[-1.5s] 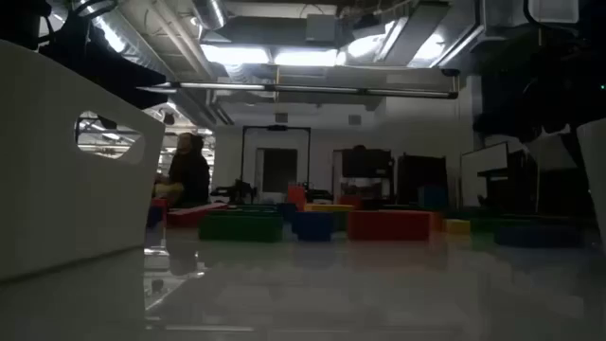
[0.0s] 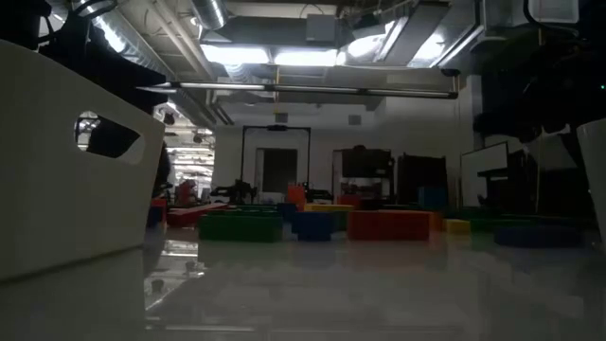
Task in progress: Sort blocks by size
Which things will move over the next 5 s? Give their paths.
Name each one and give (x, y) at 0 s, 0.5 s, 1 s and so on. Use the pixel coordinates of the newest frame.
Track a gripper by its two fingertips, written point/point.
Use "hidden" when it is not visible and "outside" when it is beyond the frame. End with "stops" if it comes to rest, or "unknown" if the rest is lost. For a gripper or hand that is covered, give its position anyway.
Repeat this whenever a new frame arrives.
light blue block: (433, 198) (433, 198) (433, 198) (433, 198) (433, 198) (433, 198) (433, 198) (433, 198) (432, 198) (431, 198) (425, 170)
robot's right gripper: (483, 120)/(479, 127) (479, 108)/(476, 117) (477, 68)/(471, 81) (455, 101)/(450, 111) (431, 139)/(429, 141) (421, 173)/(419, 173) (435, 187)/(431, 185) (436, 192)/(432, 189) (436, 205)/(432, 202) (435, 204)/(431, 202) (432, 169)/(428, 172)

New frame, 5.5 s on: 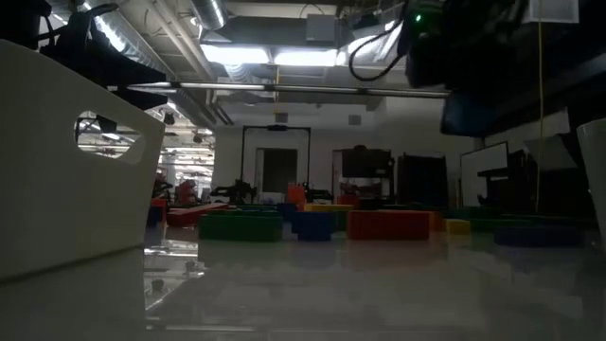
long red block: (196, 215) (196, 215) (196, 215) (196, 215) (196, 215) (196, 215) (196, 215) (196, 215) (196, 215) (211, 180) (237, 121)
robot's left gripper: (167, 99)/(165, 80) (167, 99)/(165, 80) (167, 99)/(165, 80) (166, 97)/(163, 77) (175, 78)/(167, 54) (207, 102)/(202, 83) (202, 181)/(208, 175) (197, 209)/(206, 208) (192, 222)/(201, 223) (201, 213)/(205, 213) (239, 125)/(239, 112)
robot's right gripper: (492, 96)/(485, 120) outside outside outside outside outside outside outside outside outside (485, 52)/(463, 65)

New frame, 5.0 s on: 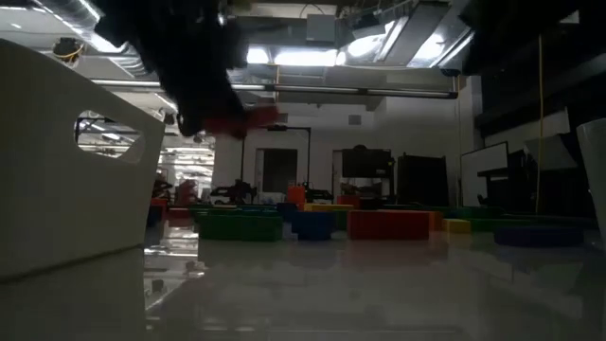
long red block: (237, 121) (105, 51) hidden hidden hidden hidden hidden hidden hidden hidden hidden
small red block: (348, 204) (348, 204) (348, 204) (348, 204) (348, 204) (377, 180) (447, 122) (518, 63) hidden hidden hidden
robot's left gripper: (239, 125)/(239, 112) (58, 19)/outside (17, 103)/outside (22, 108)/outside (23, 108)/outside (54, 115)/(14, 61) (144, 127)/(119, 97) (233, 125)/(226, 113) (243, 132)/(241, 124) (247, 139)/(248, 132) (230, 162)/(228, 162)
robot's right gripper: (485, 52)/(463, 65) (392, 83)/(388, 87) (356, 143)/(353, 141) (352, 187)/(349, 183) (352, 197)/(349, 196) (347, 207)/(345, 206) (366, 165)/(362, 168) (479, 57)/(457, 79) outside outside outside

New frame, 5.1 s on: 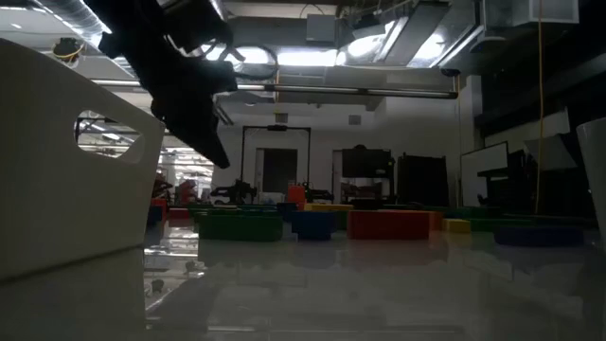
flat green block: (214, 212) (214, 212) (214, 212) (214, 212) (214, 212) (221, 204) (231, 192) hidden hidden hidden hidden
robot's left gripper: (227, 166)/(224, 167) (217, 183)/(212, 185) (219, 182)/(216, 185) (220, 182)/(216, 185) (218, 193)/(214, 195) (218, 220)/(211, 224) (215, 219)/(213, 220) (198, 127)/(195, 117) (10, 71)/outside outside outside
robot's right gripper: outside outside outside outside outside outside (494, 57)/(462, 69) (412, 138)/(395, 140) (395, 178)/(382, 177) (401, 201)/(386, 198) (406, 230)/(391, 224)

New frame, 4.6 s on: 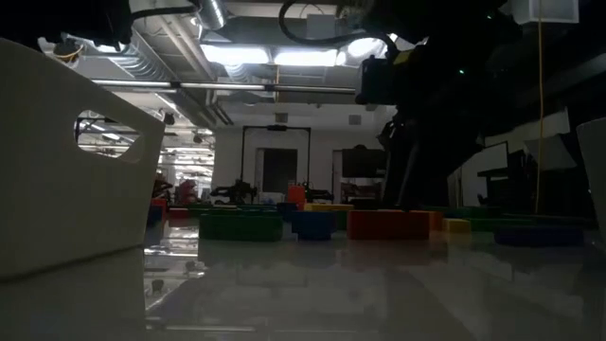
long red block: (388, 225) (387, 225) (385, 225) (291, 102) (191, 7) (145, 25) (125, 45) (123, 44) hidden hidden hidden
robot's left gripper: outside outside (14, 123)/outside (46, 130)/(4, 100) (72, 144)/(49, 131) (124, 136)/(115, 129) (131, 137)/(125, 131) (124, 139)/(123, 133) (103, 167)/(105, 163) (101, 195)/(104, 194) (102, 213)/(105, 214)
robot's right gripper: (401, 201)/(386, 198) (406, 237)/(390, 230) (392, 229)/(389, 228) (289, 99)/(288, 107) outside (105, 16)/(111, 34) (105, 31)/(112, 48) (103, 26)/(112, 50) outside/(126, 27) outside/(184, 27) (223, 25)/(225, 56)

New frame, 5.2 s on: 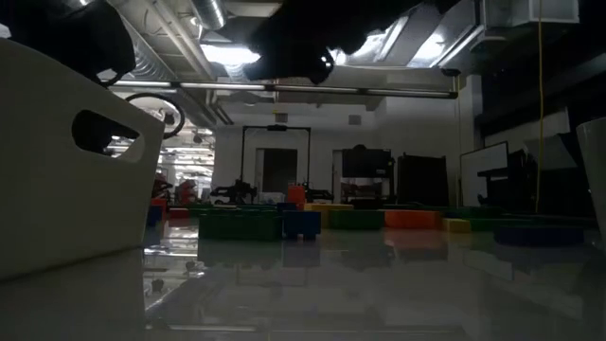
long yellow block: hidden hidden hidden (134, 90) (36, 25) hidden hidden hidden hidden hidden hidden
small dark blue block: (302, 224) (302, 224) (302, 224) (302, 224) (302, 225) (310, 221) (358, 177) (451, 77) hidden hidden hidden
robot's left gripper: (101, 217)/(104, 218) (107, 223)/(107, 225) (136, 177)/(135, 176) (95, 99)/(84, 80) outside outside (145, 120)/(135, 102) (163, 141)/(162, 133) (162, 143)/(159, 138) (148, 153)/(147, 148) (137, 188)/(134, 190)
robot's right gripper: (253, 34)/(250, 62) (330, 121)/(318, 133) (303, 184)/(298, 182) (293, 191)/(291, 185) (291, 199)/(289, 195) (296, 231)/(292, 224) (358, 169)/(349, 173) (550, 47)/(511, 72) outside outside outside

